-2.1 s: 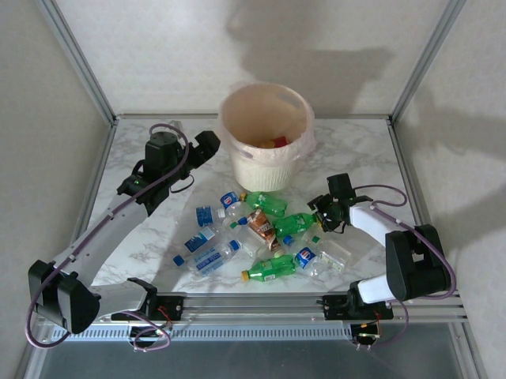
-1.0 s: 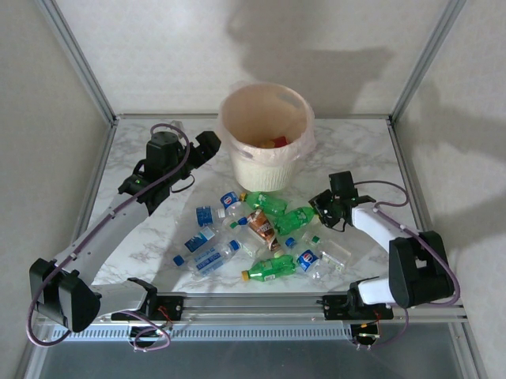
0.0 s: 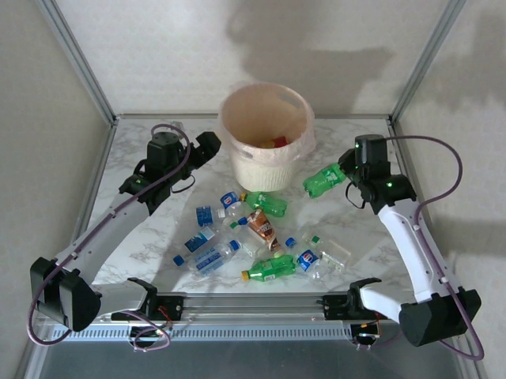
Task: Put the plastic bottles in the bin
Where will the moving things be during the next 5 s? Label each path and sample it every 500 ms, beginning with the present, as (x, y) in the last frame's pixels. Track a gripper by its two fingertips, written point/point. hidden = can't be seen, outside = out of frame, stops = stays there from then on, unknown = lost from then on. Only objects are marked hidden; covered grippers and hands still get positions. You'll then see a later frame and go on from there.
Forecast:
green soda bottle: (327, 178) (315, 147) (304, 116) (291, 116) (271, 126) (259, 136) (258, 141) stops
clear square bottle with green cap: (332, 252) (332, 252) (332, 252) (332, 252) (332, 252) (332, 252) (332, 252) (331, 253) (330, 250) (328, 246) (327, 242)
robot's right gripper: (350, 156)/(357, 163) (361, 113)/(369, 119) (334, 80)/(342, 85) (294, 82)/(305, 85) (294, 92)/(317, 97) (311, 120)/(339, 126) (316, 203)/(345, 209) (312, 234)/(340, 238) (317, 244)/(347, 250) (328, 236)/(356, 247) (321, 229)/(349, 237)

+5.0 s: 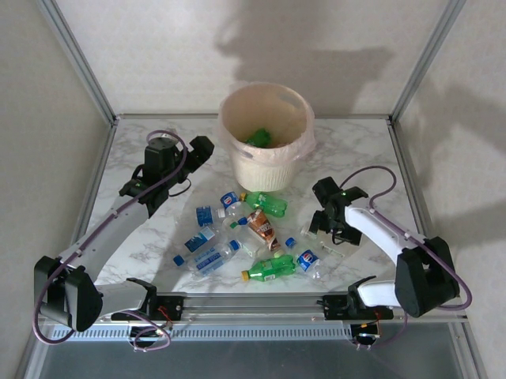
clear square bottle with green cap: (327, 242) (326, 242) (325, 243) (324, 243) (325, 243) (325, 241) (324, 239) (326, 212) (311, 164) (288, 141) (278, 125)
robot's left gripper: (186, 156)/(205, 141) (186, 157)/(205, 141) (186, 156)/(205, 141) (185, 156)/(203, 141) (183, 156)/(202, 140) (184, 156)/(202, 140) (183, 156)/(201, 141) (176, 145)/(197, 129) (227, 129)/(254, 126) (255, 130)/(285, 134) (260, 130)/(288, 136)
robot's right gripper: (321, 229)/(349, 237) (312, 232)/(341, 234) (304, 231)/(333, 230) (306, 232)/(335, 231) (314, 222)/(342, 226) (317, 218)/(336, 221) (320, 215)/(331, 217) (328, 183)/(339, 187) (320, 110)/(329, 115) (290, 98)/(298, 101) (283, 94)/(292, 97)

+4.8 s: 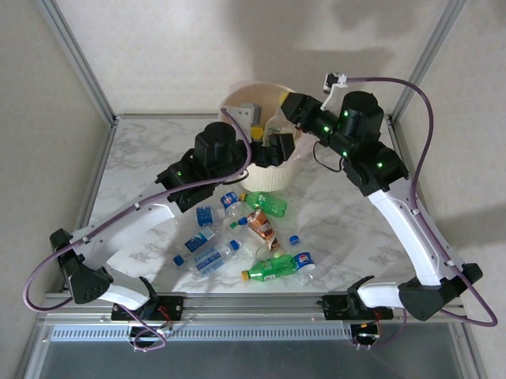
clear square bottle with green cap: (279, 133) (278, 112) (276, 91) (268, 97) (267, 137) stops
clear Pepsi bottle with blue cap: (304, 261) (304, 261) (304, 261) (304, 261) (304, 261) (304, 261) (304, 261) (304, 261) (313, 257) (311, 250) (310, 242)
robot's left gripper: (256, 127)/(286, 131) (264, 130)/(285, 135) (258, 106)/(279, 109) (253, 102)/(273, 103) (246, 110)/(274, 111) (192, 95)/(224, 86) (164, 139)/(189, 125) (173, 137)/(195, 122) (174, 140)/(197, 126) stops
robot's right gripper: (285, 95)/(293, 99) (282, 92)/(291, 96) (294, 87)/(318, 100) (331, 136)/(358, 151) (321, 188)/(349, 200) (291, 228)/(320, 232) (290, 248)/(319, 250) (297, 256)/(324, 258) (306, 249)/(330, 255) (304, 244)/(322, 248) (306, 243)/(320, 247)

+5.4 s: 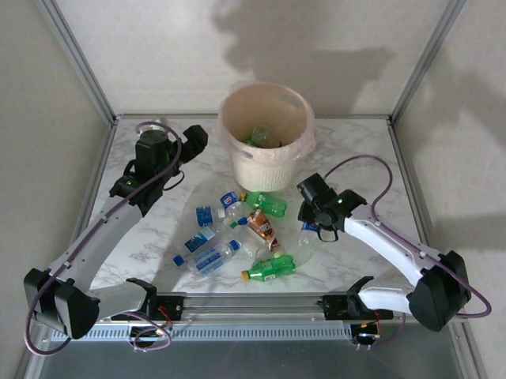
clear Pepsi bottle with blue cap: (308, 235) (295, 165) (282, 128) (283, 128) hidden (289, 137) stops
blue-label water bottle with white cap: (200, 216) (200, 216) (200, 216) (200, 216) (200, 216) (200, 216) (200, 216) (200, 215) (200, 215) (200, 208) (195, 178)
robot's left gripper: (173, 144)/(195, 129) (172, 144)/(194, 129) (167, 145)/(190, 130) (160, 160)/(184, 144) (153, 181)/(177, 166) (159, 217)/(178, 199) (168, 231)/(182, 208) (172, 222)/(184, 199) (173, 222)/(182, 203) (173, 215)/(181, 199) (164, 177)/(172, 162)
robot's right gripper: (307, 213)/(322, 217) (303, 136)/(319, 141) (273, 96)/(290, 99) (272, 97)/(297, 102) (257, 128)/(286, 126) (250, 184)/(276, 177) (243, 182)/(269, 176) (236, 177)/(261, 170) (236, 177)/(261, 172) (237, 177)/(261, 171) (227, 176)/(251, 170)

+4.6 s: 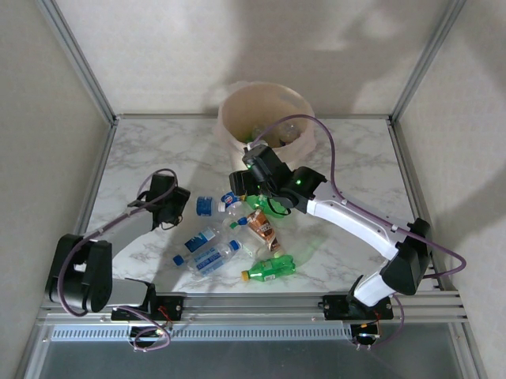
blue-label water bottle with white cap: (200, 206) (194, 171) (204, 156) (207, 155) (208, 156) (251, 84) (262, 107) (270, 126) hidden (267, 143) (267, 143)
robot's left gripper: (173, 210)/(181, 194) (163, 169)/(171, 155) (179, 145)/(185, 133) (184, 142)/(189, 131) (184, 146)/(191, 131) (159, 139)/(173, 122) (156, 148)/(173, 131) (157, 151)/(174, 134) (159, 161)/(176, 145) (158, 187)/(176, 171) (153, 197)/(172, 180)
robot's right gripper: (237, 177)/(261, 171) (227, 172)/(250, 167) (221, 172)/(235, 168) (222, 172)/(230, 170) (223, 173)/(229, 171) (258, 109)/(265, 110) (268, 115)/(276, 116) (280, 112)/(299, 115) (240, 148)/(264, 140) (227, 200)/(247, 192) (226, 228)/(243, 218)

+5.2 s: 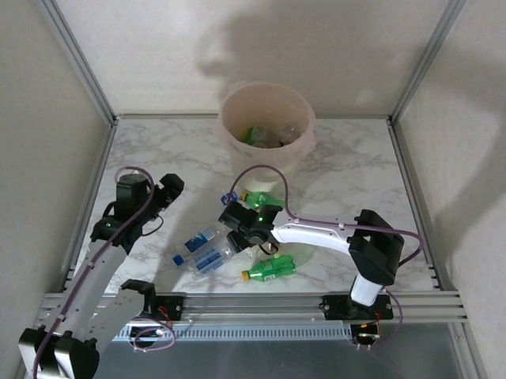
green soda bottle: (270, 268) (274, 270) (278, 272) (283, 273) (284, 267) (279, 235) (277, 159) (291, 100) (294, 97) (287, 110) (277, 127)
robot's left gripper: (154, 198)/(173, 180) (154, 195)/(173, 178) (155, 195)/(174, 178) (155, 196)/(174, 179) (156, 196)/(175, 179) (157, 194)/(175, 177) (162, 191)/(180, 174) (166, 191)/(184, 174) (171, 192)/(192, 179) (170, 198)/(194, 188) (175, 207)/(203, 201)
robot's right gripper: (236, 239)/(253, 228) (246, 253)/(270, 236) (255, 274)/(276, 253) (263, 277)/(284, 260) (270, 272)/(288, 260) (256, 243)/(277, 233) (267, 151)/(292, 150) (278, 68)/(303, 75) (280, 92)/(302, 97) (280, 85)/(310, 92) (269, 105)/(300, 109)

